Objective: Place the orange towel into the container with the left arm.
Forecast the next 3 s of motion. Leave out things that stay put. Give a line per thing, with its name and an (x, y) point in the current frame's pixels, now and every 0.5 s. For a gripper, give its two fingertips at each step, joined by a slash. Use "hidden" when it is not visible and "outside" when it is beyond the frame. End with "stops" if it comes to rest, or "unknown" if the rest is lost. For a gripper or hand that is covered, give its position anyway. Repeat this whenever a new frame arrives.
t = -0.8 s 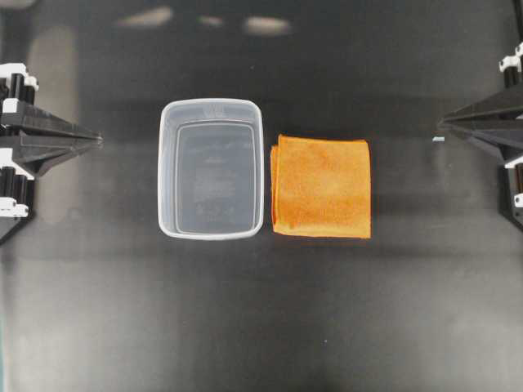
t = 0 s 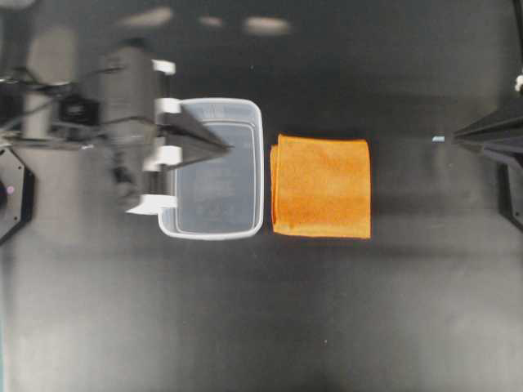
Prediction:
orange towel: (321, 187) (321, 187) (321, 187) (321, 186) (322, 183) (323, 180) (270, 169)
left gripper: (230, 146)/(229, 151) (278, 139)/(278, 176) (318, 136)/(318, 198) (323, 149)/(323, 203) (322, 157)/(322, 191) (321, 164)/(320, 179) (261, 153)/(261, 161)
right gripper: (454, 135)/(454, 140) (454, 126)/(458, 155) (455, 120)/(461, 168) (458, 120)/(464, 169) (461, 118)/(467, 166) (464, 116)/(471, 164) (467, 112)/(474, 161)

